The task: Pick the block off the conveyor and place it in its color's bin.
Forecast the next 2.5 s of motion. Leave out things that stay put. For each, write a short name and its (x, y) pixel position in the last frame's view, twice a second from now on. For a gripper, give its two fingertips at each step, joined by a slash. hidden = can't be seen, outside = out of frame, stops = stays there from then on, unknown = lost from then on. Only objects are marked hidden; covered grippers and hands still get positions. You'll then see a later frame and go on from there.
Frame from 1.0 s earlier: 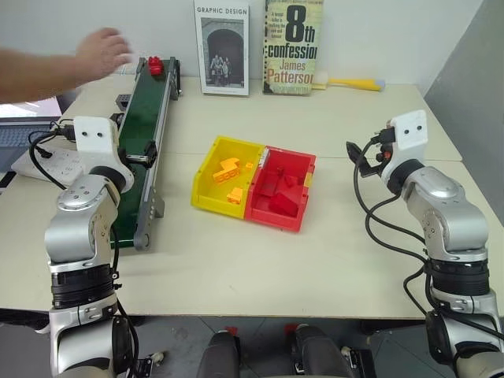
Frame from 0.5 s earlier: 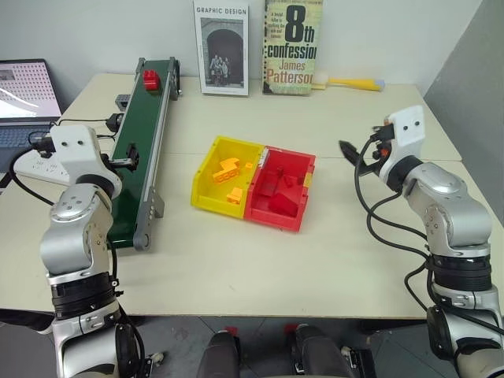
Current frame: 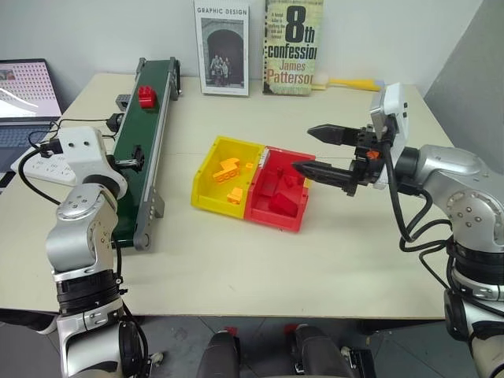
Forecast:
red toy block: (146, 97) (142, 114) (136, 135) (129, 158) (128, 166) (134, 157)
left gripper: (139, 150)/(102, 151) (139, 151)/(104, 153) (139, 155)/(105, 155) (138, 161)/(109, 161) (140, 162)/(117, 162) (146, 153)/(123, 153)
right gripper: (291, 164)/(307, 131) (291, 167)/(307, 135) (292, 169)/(308, 137) (293, 169)/(309, 138) (297, 169)/(314, 137) (302, 169)/(320, 138)

